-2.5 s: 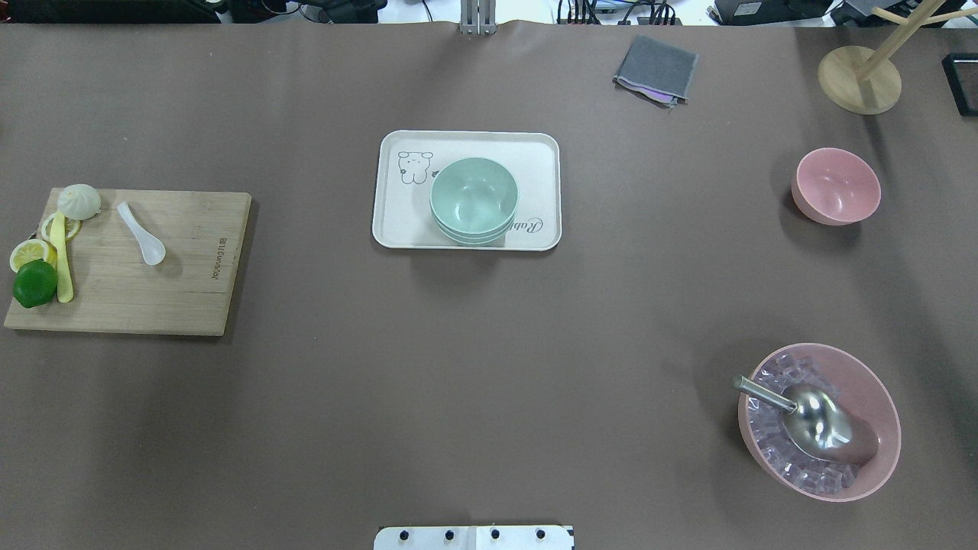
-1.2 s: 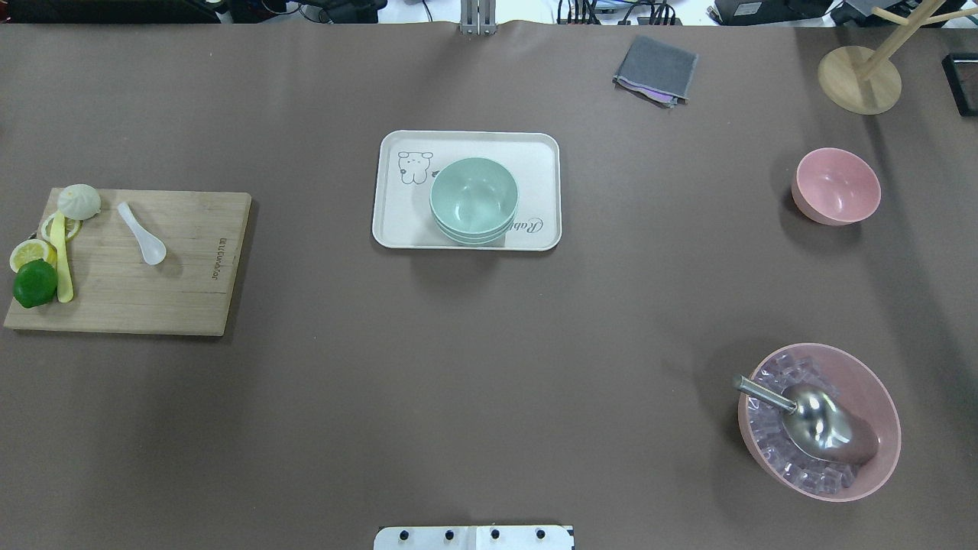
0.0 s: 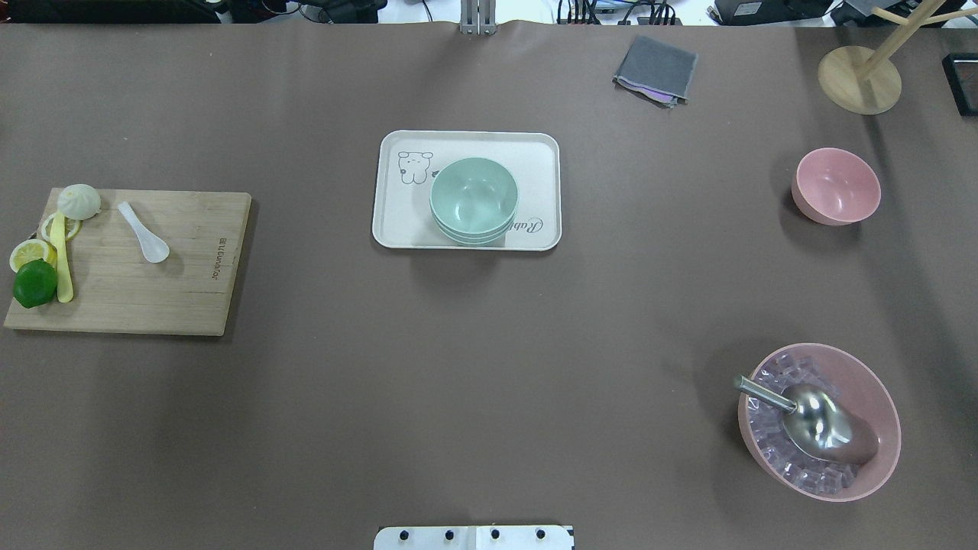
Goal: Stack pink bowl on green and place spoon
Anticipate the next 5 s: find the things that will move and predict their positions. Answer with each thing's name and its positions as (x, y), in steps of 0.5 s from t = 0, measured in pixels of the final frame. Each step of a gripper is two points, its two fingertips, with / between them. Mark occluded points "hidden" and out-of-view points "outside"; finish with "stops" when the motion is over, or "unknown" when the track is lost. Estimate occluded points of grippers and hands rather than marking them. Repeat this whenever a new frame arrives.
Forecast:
small pink bowl: (836, 186) (836, 186) (836, 186) (829, 186) (816, 185) (713, 154) (596, 119) (526, 104) (475, 115) (467, 135) (466, 160)
robot's left gripper: outside outside outside outside outside (19, 197)/(81, 179) (92, 220)/(148, 203) (107, 236)/(150, 224) (118, 235)/(150, 225) (131, 231)/(146, 227) (140, 228)/(144, 227)
robot's right gripper: outside (968, 185)/outside (864, 183)/(911, 177) (842, 201)/(883, 195) (851, 197)/(856, 196) (751, 151)/(753, 152) (629, 140)/(631, 141) (560, 132)/(562, 134) (511, 147)/(514, 148) (504, 167)/(506, 168) (503, 191)/(506, 193)

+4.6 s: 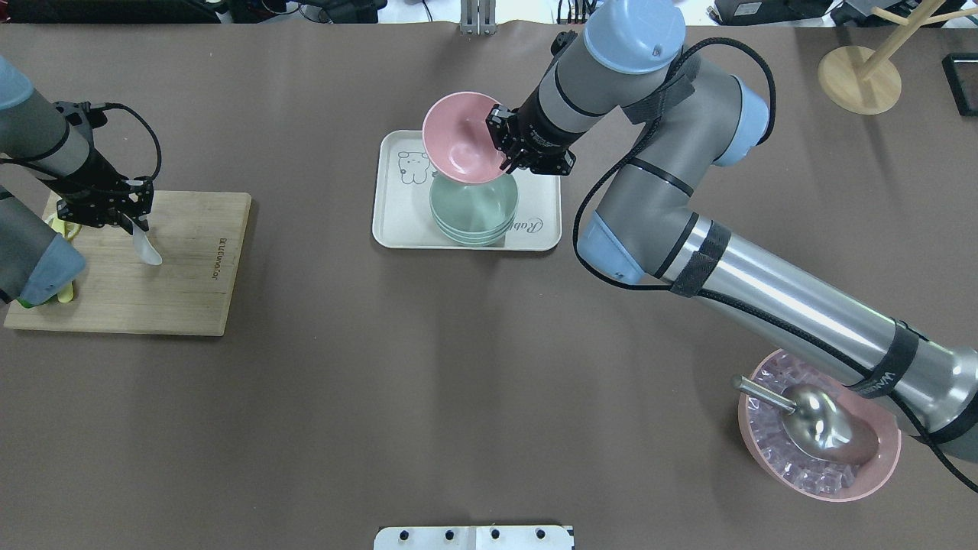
small pink bowl: (466, 137) (466, 162) (472, 189) stops
white ceramic spoon: (144, 238) (146, 240) (161, 234) (203, 214) (268, 197) (350, 195) (432, 192) (460, 191) stops
robot's left gripper: (132, 231)/(146, 227) (141, 228)/(145, 227) (149, 226)/(153, 225) (220, 188)/(224, 187) (353, 165)/(356, 162) (447, 147)/(450, 145) (442, 172)/(475, 150) (347, 204)/(398, 175) (170, 206)/(227, 192) outside/(22, 222) outside
robot's right gripper: (504, 169)/(506, 171) (503, 193)/(505, 194) (496, 189)/(517, 202) (534, 155)/(585, 189) (696, 130)/(747, 160) (806, 166)/(858, 182) (820, 174)/(871, 188) (856, 173)/(907, 182) (971, 170)/outside outside outside

